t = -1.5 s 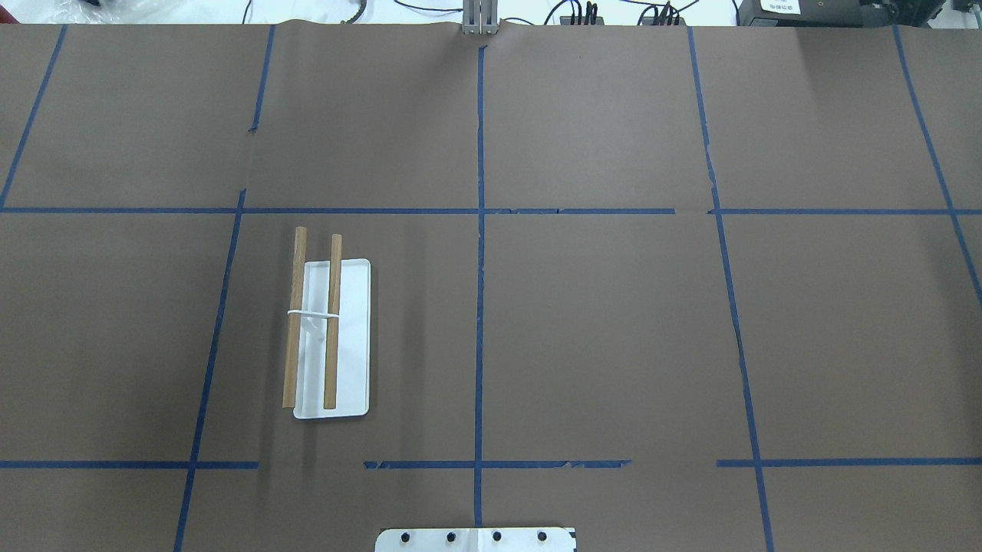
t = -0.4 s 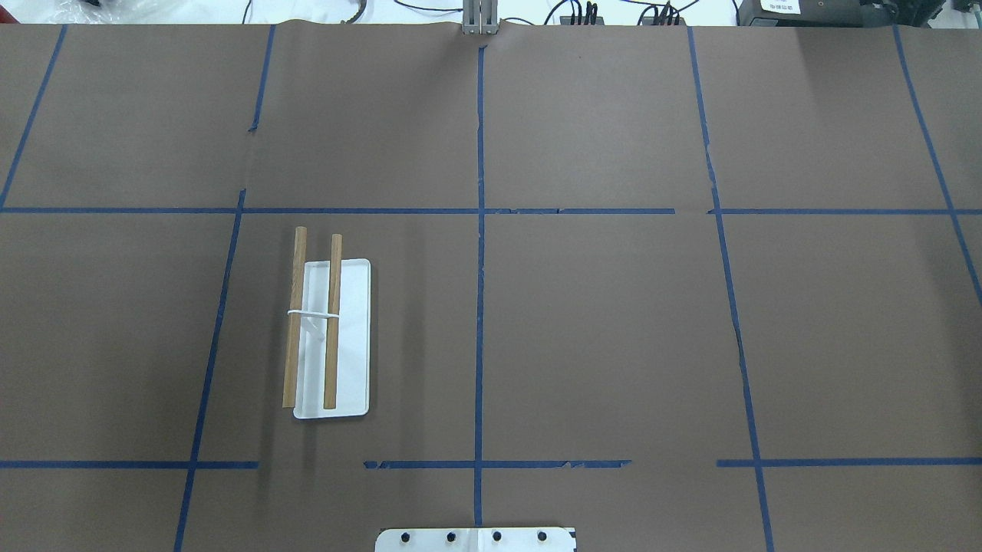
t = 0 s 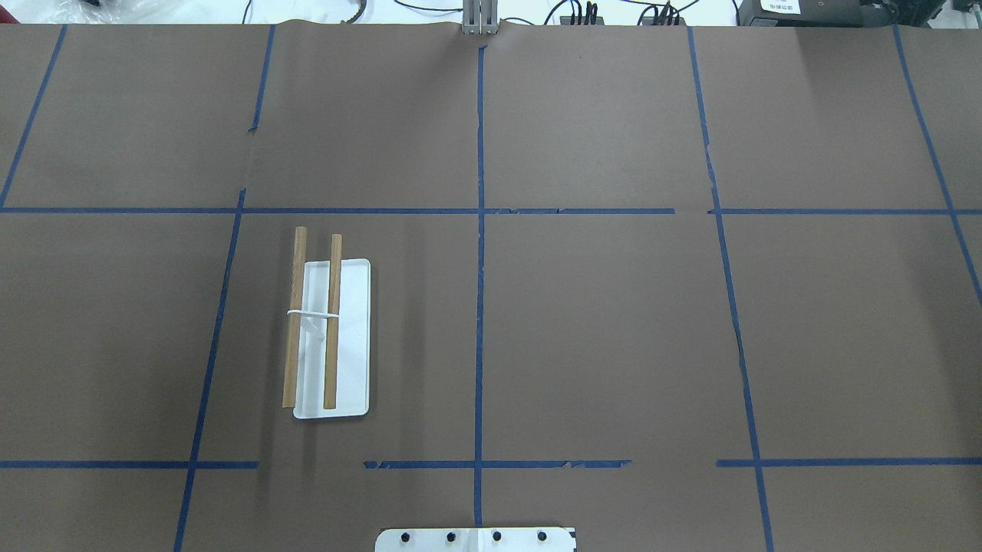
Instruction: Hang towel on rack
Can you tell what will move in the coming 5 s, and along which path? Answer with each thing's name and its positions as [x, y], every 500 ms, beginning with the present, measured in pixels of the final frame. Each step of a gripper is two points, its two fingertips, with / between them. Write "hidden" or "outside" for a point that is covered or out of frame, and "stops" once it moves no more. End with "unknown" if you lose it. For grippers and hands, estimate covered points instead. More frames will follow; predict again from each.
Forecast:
purple towel: hidden hidden hidden hidden [964, 278] [924, 227] [839, 178] [673, 192] [575, 213] [523, 233] [501, 235]
robot's left gripper: outside outside outside outside outside outside outside [46, 100]/[90, 118] [156, 138]/[205, 120] [298, 180]/[343, 146] [390, 208]/[425, 172]
robot's right gripper: outside outside outside outside outside outside [885, 117]/[886, 116] [698, 132]/[699, 131] [591, 162]/[592, 162] [531, 177]/[532, 176] [509, 176]/[510, 175]

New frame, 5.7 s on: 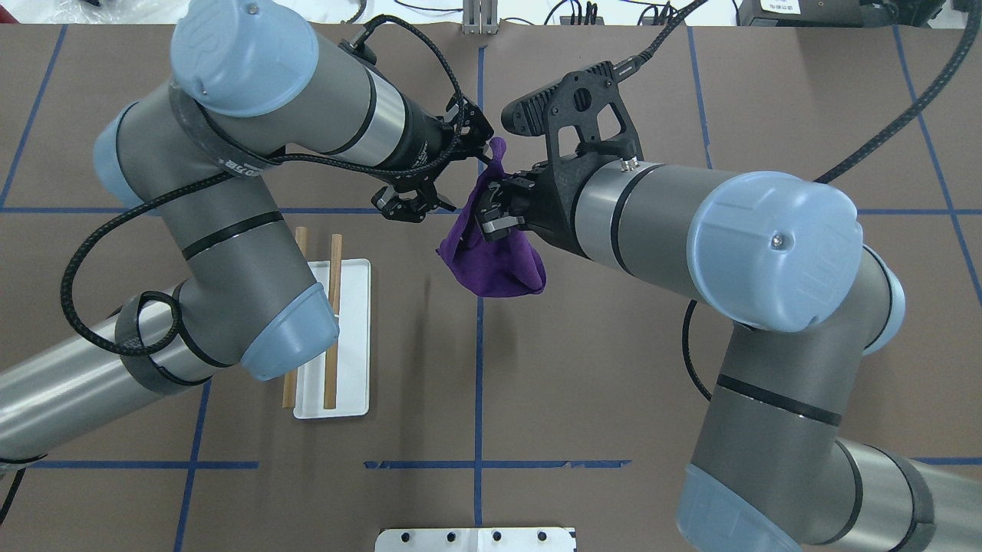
purple towel: [493, 241] [489, 244] [490, 244] [491, 244] [492, 244] [491, 244] [490, 245] [442, 271] [418, 282] [346, 292] [301, 285]
robot's left gripper: [451, 204]/[486, 163] [455, 200]/[485, 167] [452, 205]/[475, 180] [450, 218]/[474, 194] [453, 230]/[477, 208] [464, 221]/[464, 220] [464, 220]/[464, 220] [433, 230]/[434, 230] [365, 245]/[366, 244] [267, 270]/[268, 270] [211, 276]/[212, 276]
robot's right gripper: [495, 183]/[496, 182] [486, 190]/[487, 189] [489, 190]/[490, 190] [491, 189]/[492, 188] [491, 188]/[493, 187] [491, 187]/[493, 187] [490, 192]/[494, 190] [516, 230]/[565, 203] [616, 229]/[681, 197] [741, 226]/[804, 193] [832, 230]/[901, 204]

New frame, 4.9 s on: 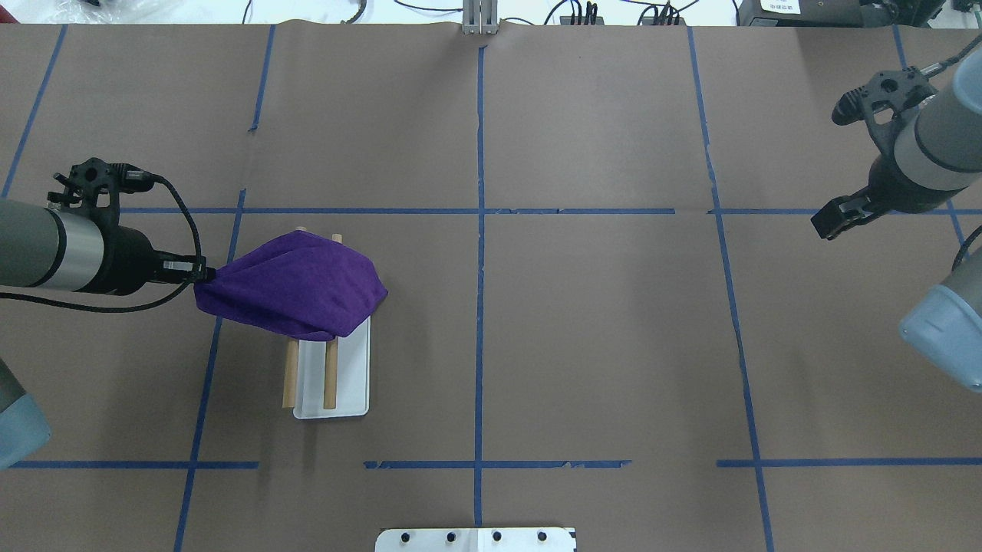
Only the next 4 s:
purple towel: [298, 285] [328, 285] stops
robot's left gripper: [212, 277]/[213, 277] [180, 264]/[209, 269] [22, 203]/[82, 221] outside outside outside outside outside outside
robot's right gripper: [827, 231]/[895, 204] [874, 225]/[946, 202] [979, 224]/outside outside outside outside outside stops

